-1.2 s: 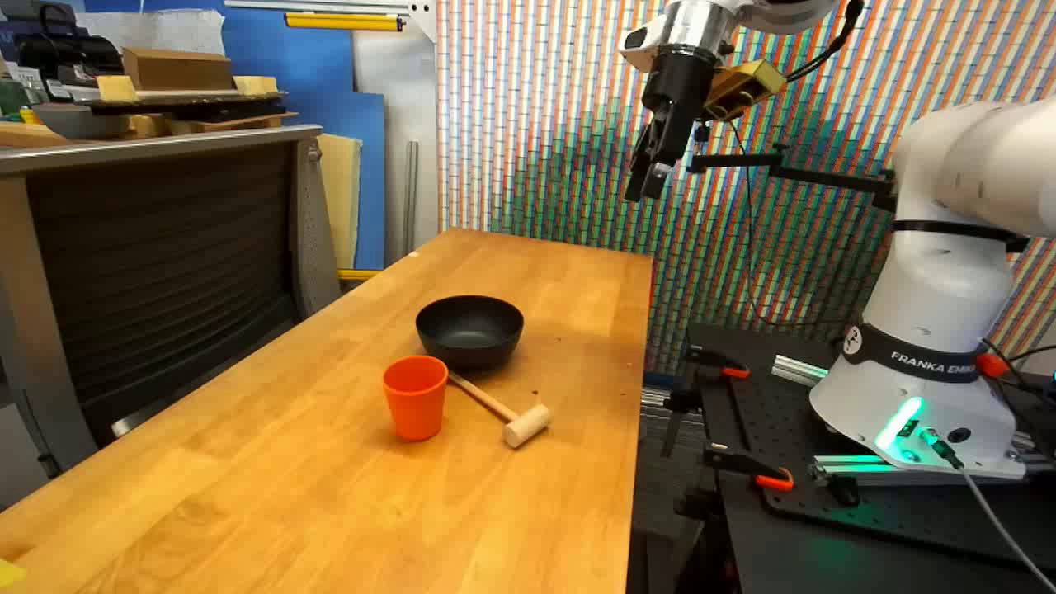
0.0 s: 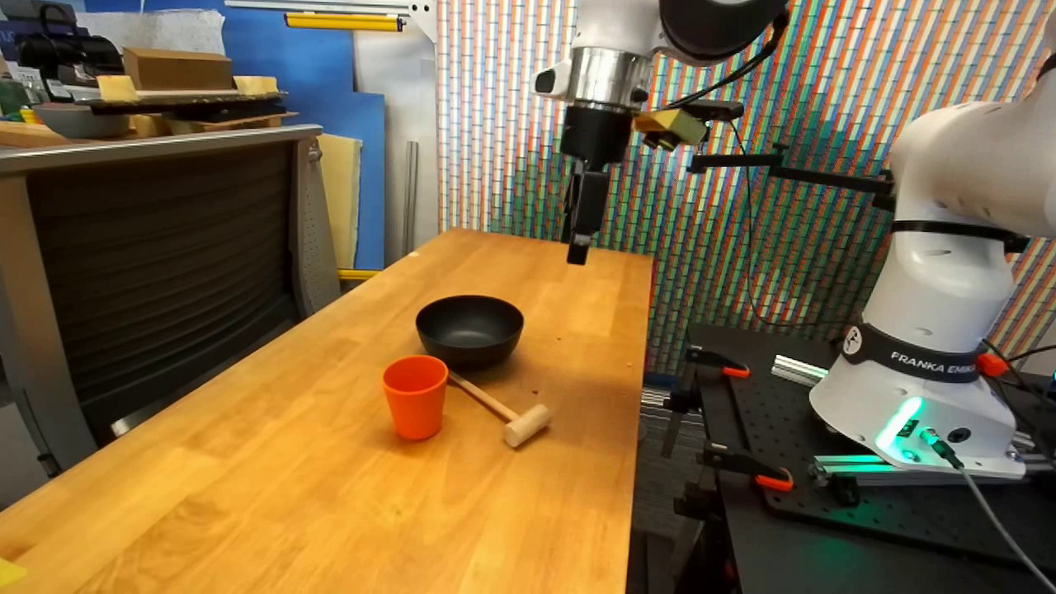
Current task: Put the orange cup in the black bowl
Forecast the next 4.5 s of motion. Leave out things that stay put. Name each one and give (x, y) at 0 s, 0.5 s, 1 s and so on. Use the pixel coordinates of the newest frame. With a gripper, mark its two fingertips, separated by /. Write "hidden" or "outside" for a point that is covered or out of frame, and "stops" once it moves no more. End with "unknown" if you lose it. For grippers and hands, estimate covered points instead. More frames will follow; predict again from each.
orange cup: (416, 396) (416, 396) (416, 396) (412, 394) (407, 383) (421, 312) (493, 262) (496, 292) (477, 315) (475, 323)
gripper: (567, 244)/(575, 264) (491, 293)/(494, 326) (424, 323)/(422, 359) (417, 363)/(415, 386) (415, 383)/(414, 385) (424, 297)/(424, 298) (509, 257)/(508, 259) (506, 291)/(505, 292) (488, 312)/(487, 314) (487, 294)/(472, 308)

